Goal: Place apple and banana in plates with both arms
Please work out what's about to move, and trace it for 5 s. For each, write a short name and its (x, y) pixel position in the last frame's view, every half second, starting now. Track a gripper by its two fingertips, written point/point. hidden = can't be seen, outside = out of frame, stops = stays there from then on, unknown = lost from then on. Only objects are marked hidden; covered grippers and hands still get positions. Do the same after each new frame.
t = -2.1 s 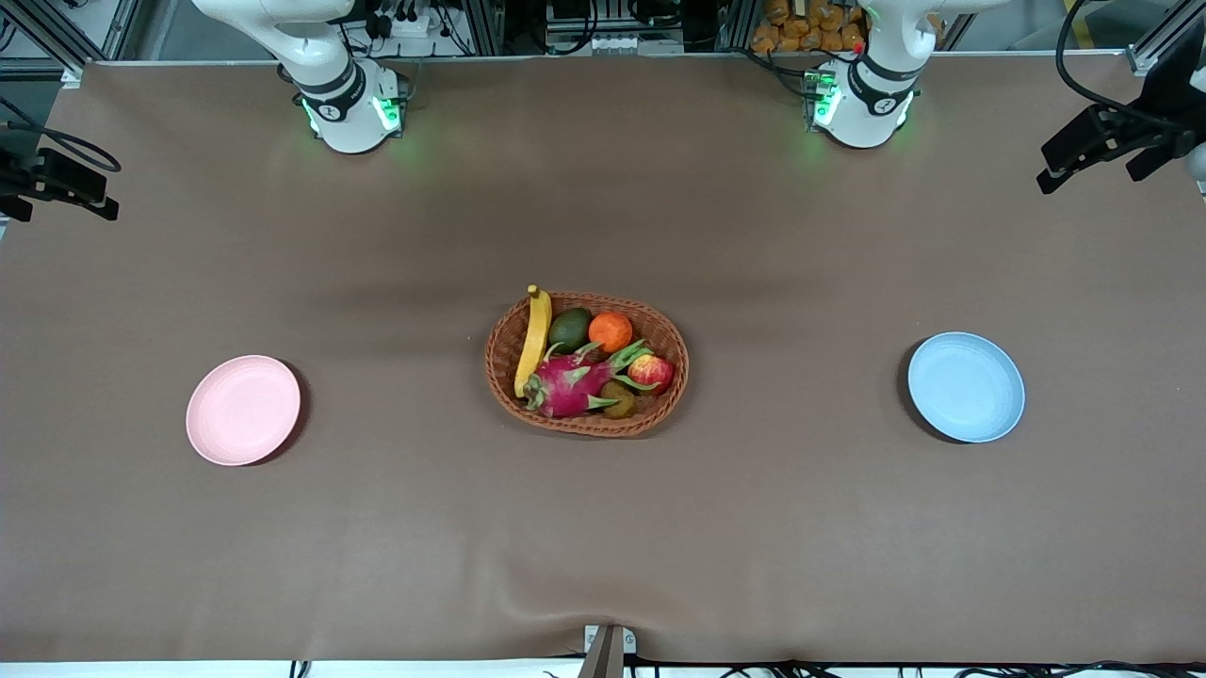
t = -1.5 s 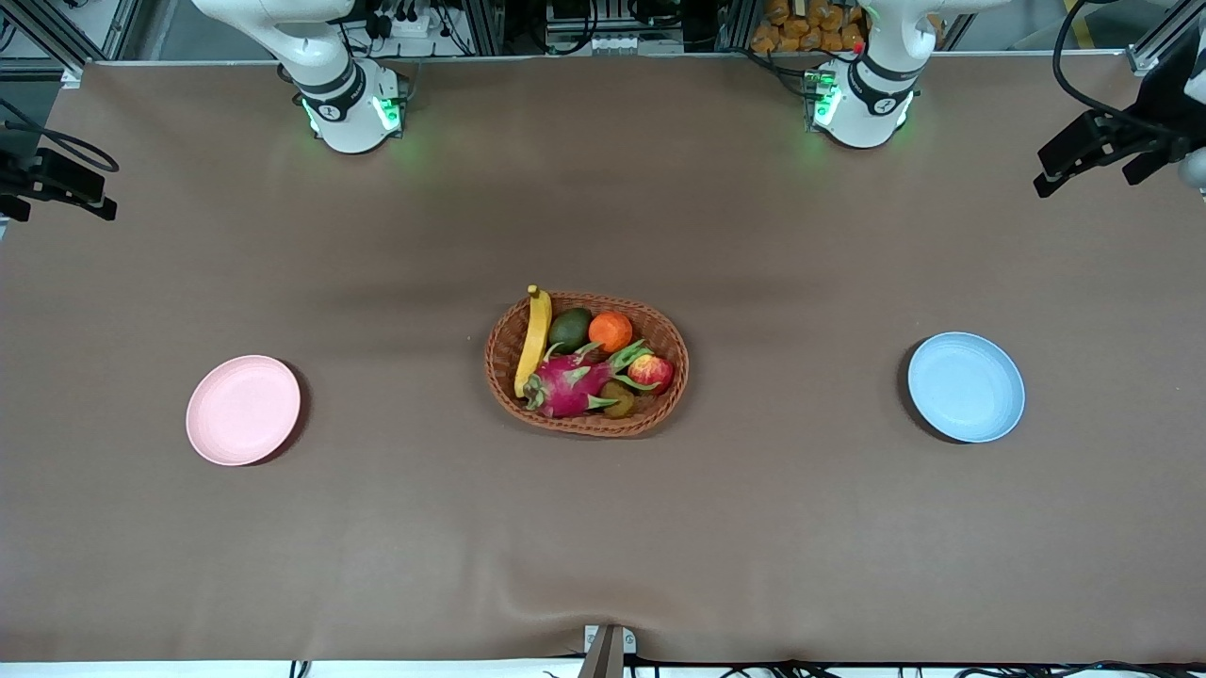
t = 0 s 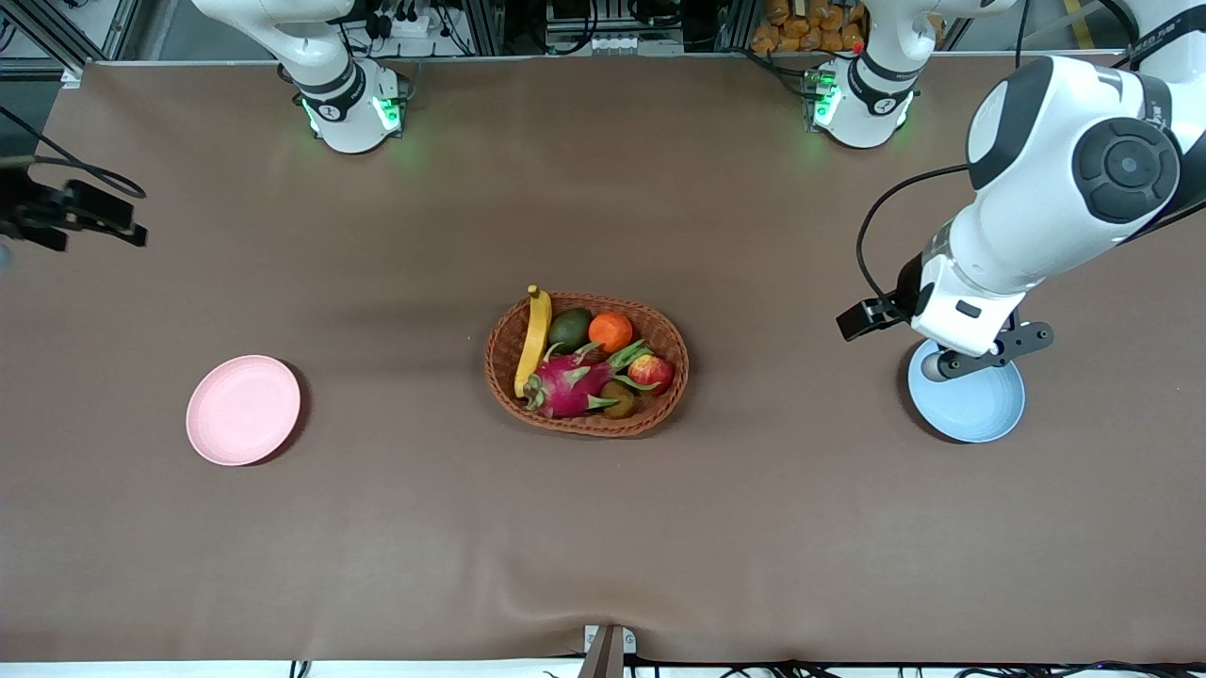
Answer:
robot's left gripper: (848, 334)/(909, 313) (822, 331)/(883, 308) (796, 333)/(855, 309) (770, 338)/(828, 315) (735, 358)/(790, 334) (716, 361)/(771, 339) (705, 368)/(759, 345) (702, 372)/(756, 349) (696, 378)/(748, 355) (682, 389)/(731, 363) (655, 390)/(693, 353)
robot's right gripper: (67, 242)/(141, 238) (238, 308)/(306, 288) (342, 338)/(406, 324) (113, 290)/(191, 275) (66, 293)/(143, 272) (92, 270)/(162, 250) stops

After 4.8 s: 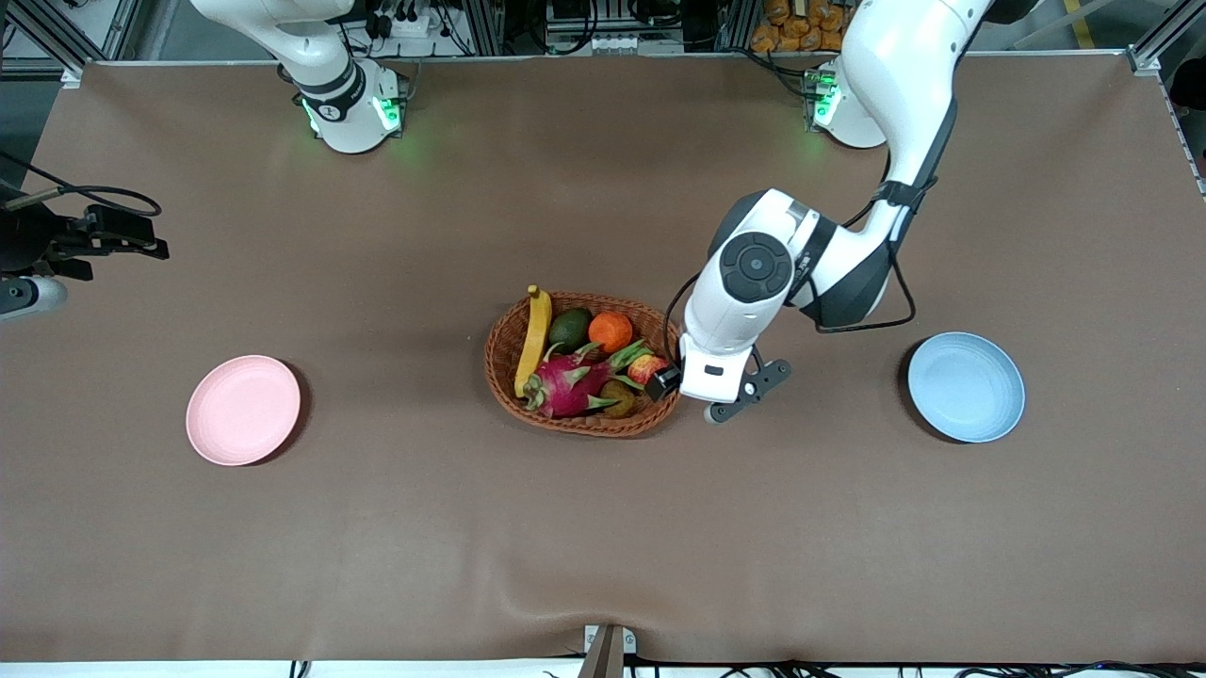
red apple: (650, 373) (649, 373) (649, 373) (648, 373) (648, 373) (648, 373) (650, 371) (753, 357) (873, 361) (977, 367) (990, 376)
robot's left gripper: (663, 393)/(708, 362) (645, 384)/(677, 343) (654, 389)/(674, 343) (655, 387)/(671, 340) (654, 391)/(667, 344) (647, 388)/(660, 343) (651, 383)/(660, 350) (754, 379)/(767, 341) (890, 389)/(913, 354) (978, 387)/(1008, 360) (976, 399)/(1006, 375)
robot's right gripper: (93, 271)/(164, 251) (93, 271)/(164, 251) (94, 273)/(165, 253) (95, 275)/(166, 255) (98, 277)/(169, 256) (103, 278)/(173, 258) (110, 280)/(180, 259) (216, 297)/(279, 267) (358, 334)/(407, 302) (394, 366)/(442, 338) (415, 365)/(471, 346)

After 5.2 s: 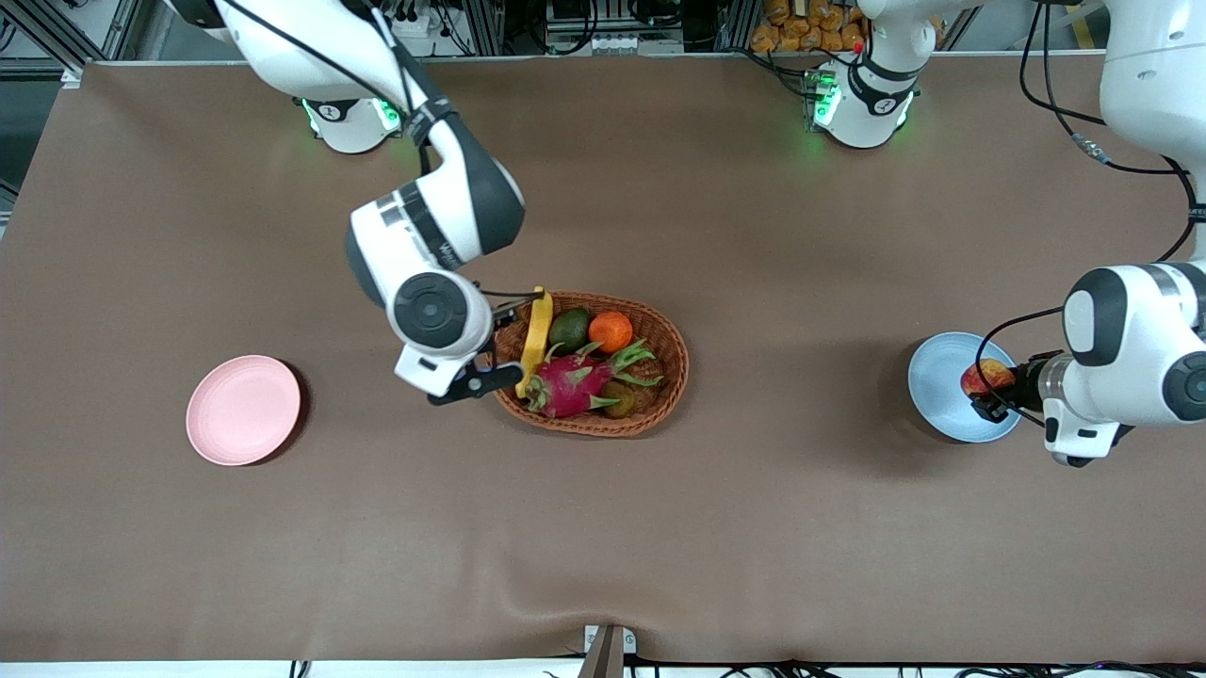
yellow banana: (533, 341) (533, 341) (533, 341) (534, 342) (534, 343) (535, 344) (525, 351) (514, 359) (499, 367) (427, 387) (332, 398)
robot's left gripper: (977, 398)/(1005, 375) (973, 393)/(998, 371) (983, 405)/(1019, 372) (1048, 405)/(1092, 366) (1057, 357)/(1113, 318) (1035, 313)/(1098, 279) (1050, 297)/(1120, 269) (1042, 248)/(1113, 221) (1040, 240)/(1110, 213) stops
robot's right gripper: (444, 337)/(500, 321) (485, 298)/(538, 288) (514, 288)/(566, 283) (520, 293)/(560, 290) (525, 295)/(555, 293) (534, 295)/(545, 294) (527, 296)/(537, 295) (520, 297)/(530, 296) (500, 311)/(510, 310) (434, 326)/(444, 327) (314, 342)/(324, 343)

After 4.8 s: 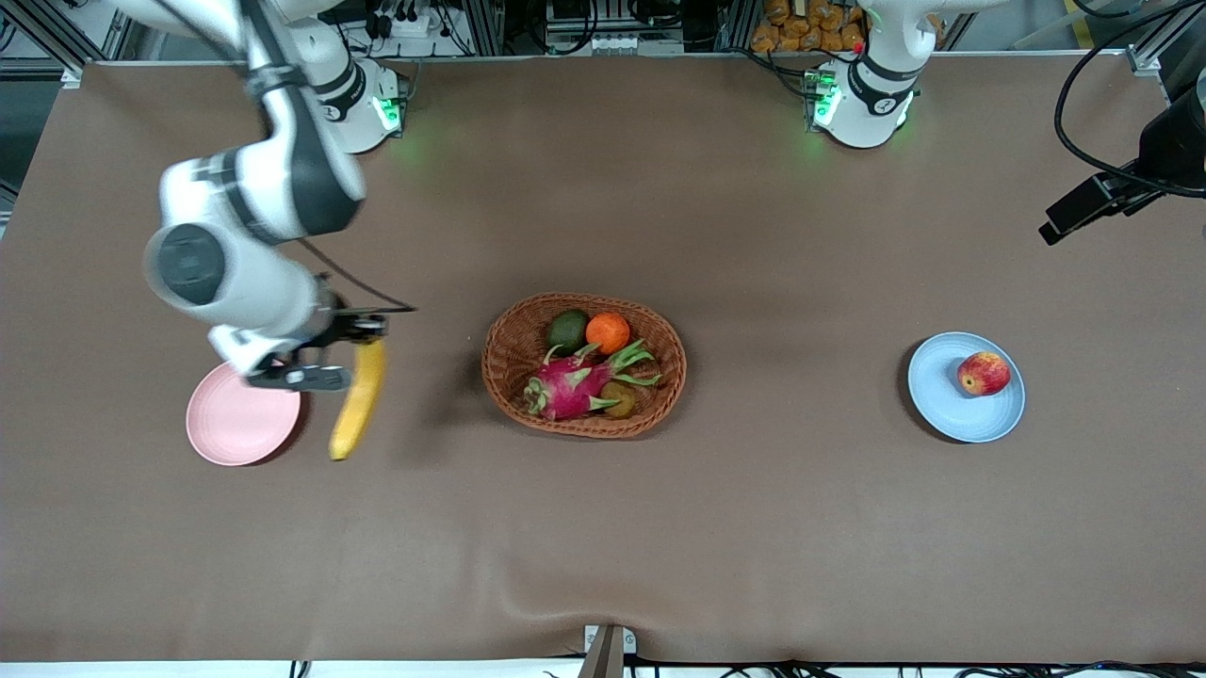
yellow banana: (360, 395) (272, 405) (233, 407) stops
robot's right gripper: (354, 338)/(365, 338) (260, 347)/(270, 347) (210, 353)/(220, 353) (194, 374)/(223, 371) (172, 385)/(229, 376) (96, 336)/(164, 327) (58, 261)/(126, 267) (6, 238)/(84, 241) outside/(78, 218) outside/(69, 227) outside/(70, 229)

